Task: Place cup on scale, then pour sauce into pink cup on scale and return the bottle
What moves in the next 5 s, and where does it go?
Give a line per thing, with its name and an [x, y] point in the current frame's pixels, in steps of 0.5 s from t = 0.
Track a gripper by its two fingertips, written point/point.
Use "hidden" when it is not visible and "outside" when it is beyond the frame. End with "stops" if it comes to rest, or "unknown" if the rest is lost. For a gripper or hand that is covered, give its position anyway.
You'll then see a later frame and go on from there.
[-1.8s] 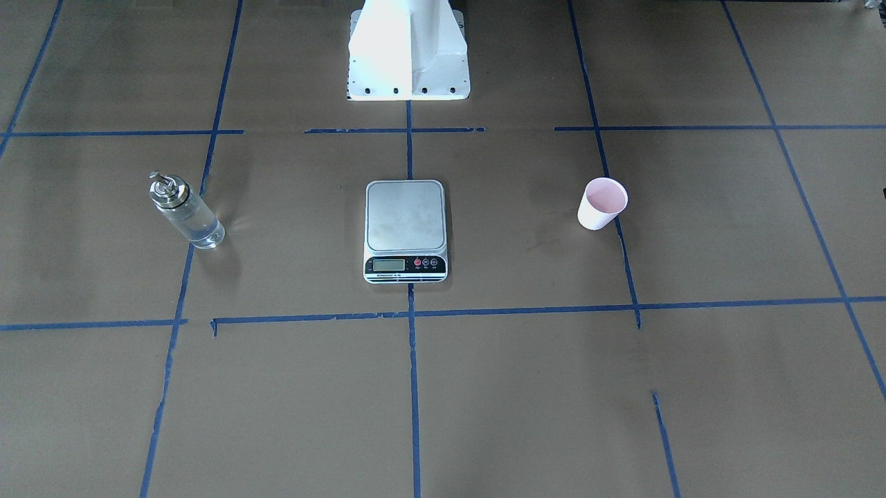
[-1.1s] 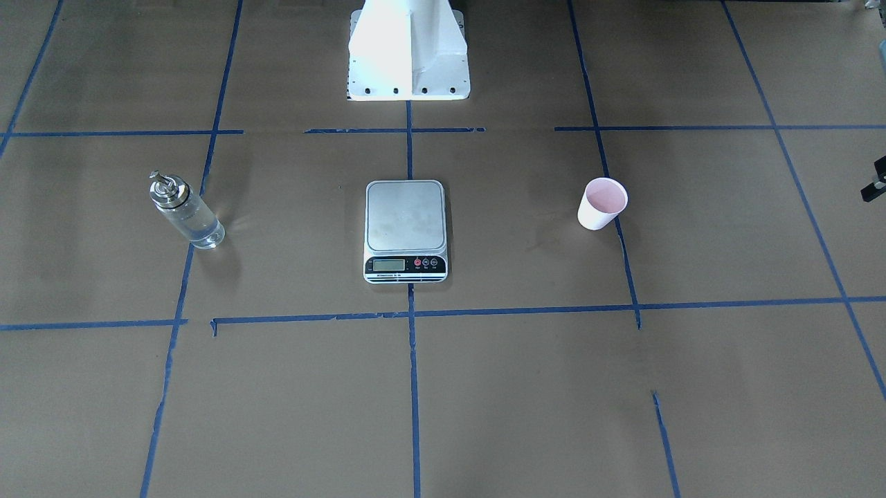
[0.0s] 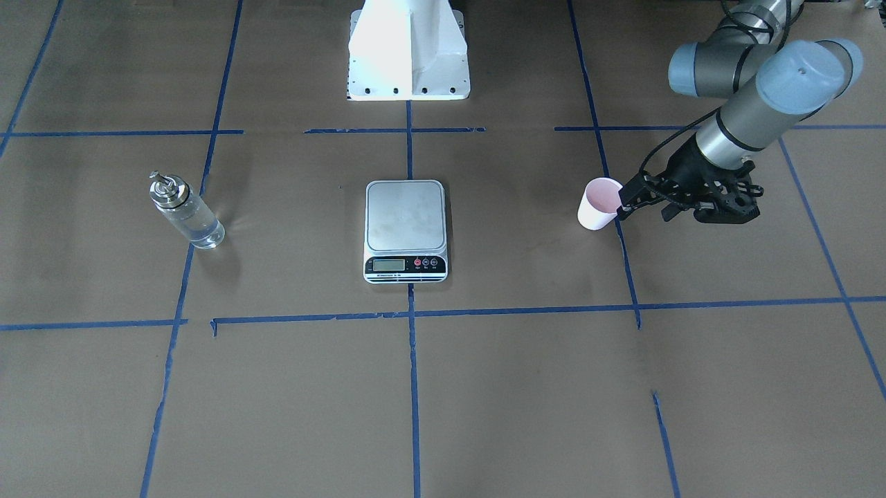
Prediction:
pink cup: [602, 203] [602, 203] [602, 203] [598, 203] [589, 203] [521, 197] [468, 194] [436, 194] [404, 194] stops
robot's left gripper: [661, 218]/[620, 216] [647, 210]/[607, 208] [644, 201]/[605, 200] [624, 198]/[601, 197] [612, 198]/[610, 198] [550, 194]/[549, 194] [451, 181]/[449, 181] [421, 184]/[419, 184] [419, 188]/[417, 188] [420, 194]/[417, 194] [431, 184]/[398, 183]

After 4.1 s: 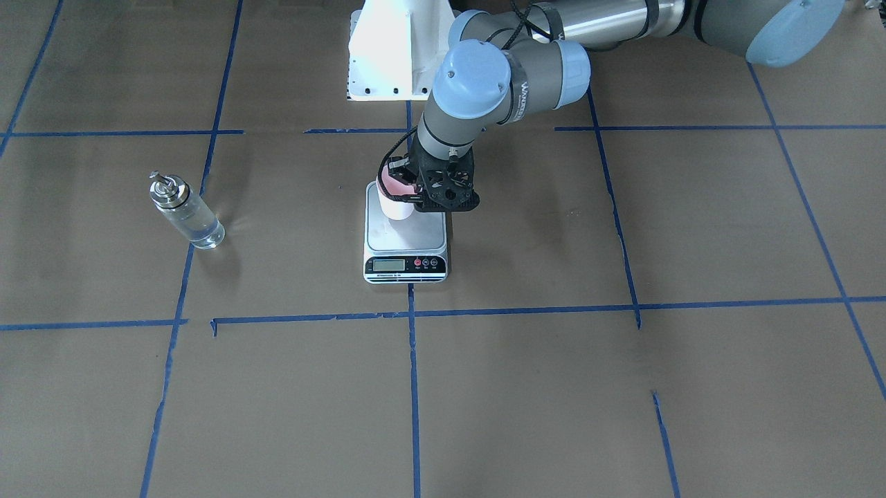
robot's left gripper: [418, 188]/[416, 188] [419, 193]/[416, 193] [433, 179]/[393, 176] [450, 174]/[403, 169] [465, 182]/[416, 178] [472, 184]/[422, 180] [501, 198]/[451, 196] [582, 225]/[530, 219] [633, 242]/[573, 237] [638, 246]/[578, 242] [639, 246]/[579, 242]
robot's right gripper: outside outside outside [11, 159]/outside [123, 136]/[73, 158] [175, 103]/[124, 120] [211, 130]/[158, 138] [210, 160]/[159, 161] [218, 175]/[167, 176] [227, 191]/[176, 190] [229, 195]/[177, 194]

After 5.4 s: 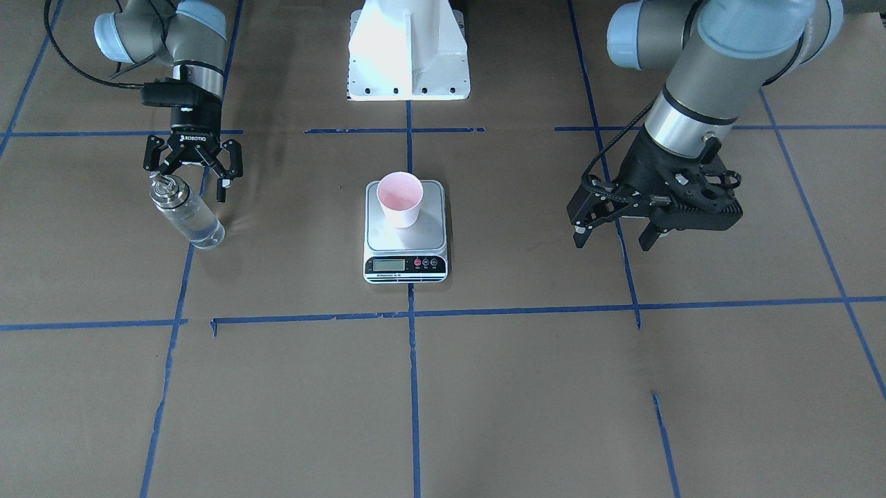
clear bottle with metal spout: [188, 212] [188, 212] [188, 212] [188, 212] [188, 212] [191, 210] [194, 208] [215, 202] [254, 191] [267, 192] [280, 194]
robot's left gripper: [639, 247]/[579, 243] [639, 246]/[579, 243] [640, 246]/[579, 242] [640, 245]/[580, 241] [641, 244]/[580, 240] [646, 242]/[585, 240] [647, 241]/[585, 239] [647, 237]/[585, 235] [654, 230]/[591, 227] [669, 228]/[606, 226] [675, 222]/[612, 219]
robot's right gripper: [220, 203]/[167, 200] [208, 213]/[156, 208] [207, 215]/[154, 210] [210, 217]/[157, 212] [210, 221]/[157, 216] [208, 224]/[164, 220] [212, 227]/[173, 228] [231, 216]/[190, 219] [277, 208]/[235, 208] [309, 205]/[268, 199] [317, 204]/[282, 198]

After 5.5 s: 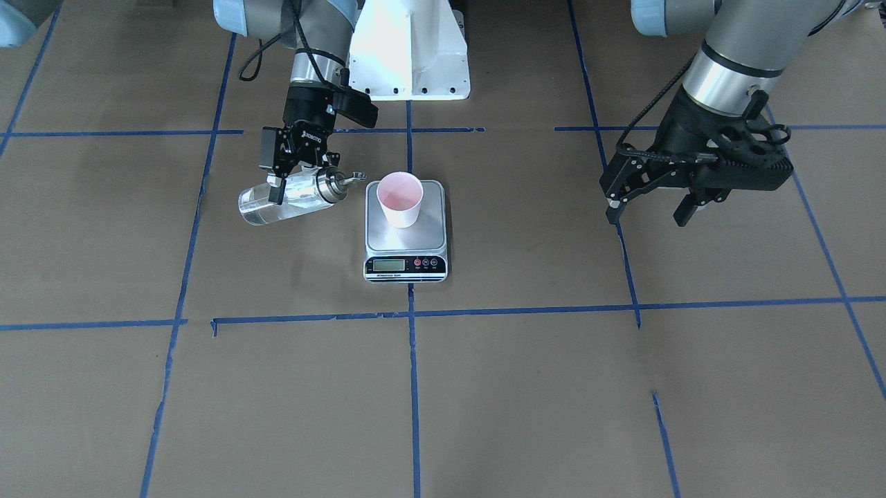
clear bottle with metal spout: [293, 195] [295, 193] [296, 190] [298, 188] [299, 187] [300, 186] [304, 182] [309, 177] [314, 173] [296, 177] [253, 190]
robot's right gripper: [306, 212]/[277, 206] [302, 208]/[281, 201] [305, 204]/[289, 197] [301, 204]/[292, 197] [299, 204]/[297, 198] [298, 203]/[299, 196] [304, 203]/[297, 194] [331, 195]/[303, 185] [354, 188]/[315, 183] [304, 192]/[265, 192] [238, 208]/[202, 208]

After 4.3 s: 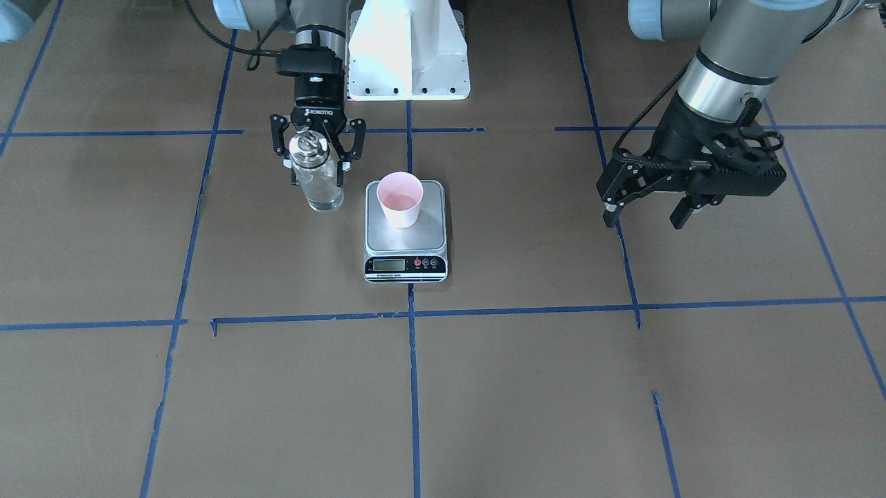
clear bottle with metal spout: [317, 170] [274, 183] [231, 197] [194, 208] [188, 212] [182, 217] [183, 222] stops
robot's right gripper: [338, 188]/[299, 187] [266, 200]/[229, 200] [225, 220]/[189, 219] [210, 226]/[174, 224] [201, 232]/[166, 230] [199, 235]/[165, 232] [198, 235]/[164, 233] [207, 231]/[157, 227] [209, 213]/[158, 211] [198, 180]/[150, 183] [144, 169]/[96, 174]

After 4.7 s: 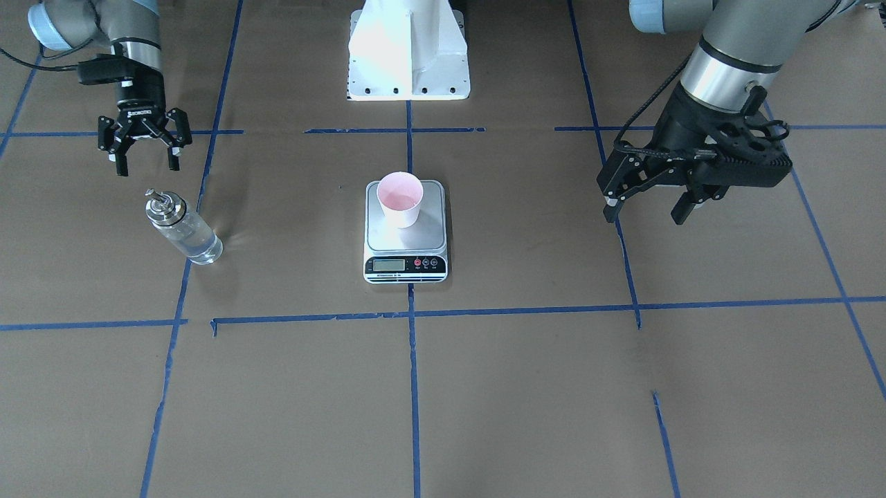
robot's left gripper: [673, 221]/[610, 218] [686, 226]/[623, 222] [734, 235]/[668, 225] [873, 242]/[797, 227] outside outside outside outside outside outside outside
robot's right gripper: [175, 172]/[127, 177] [137, 173]/[88, 177] [104, 196]/[49, 198] [34, 230]/outside outside outside outside outside outside outside outside

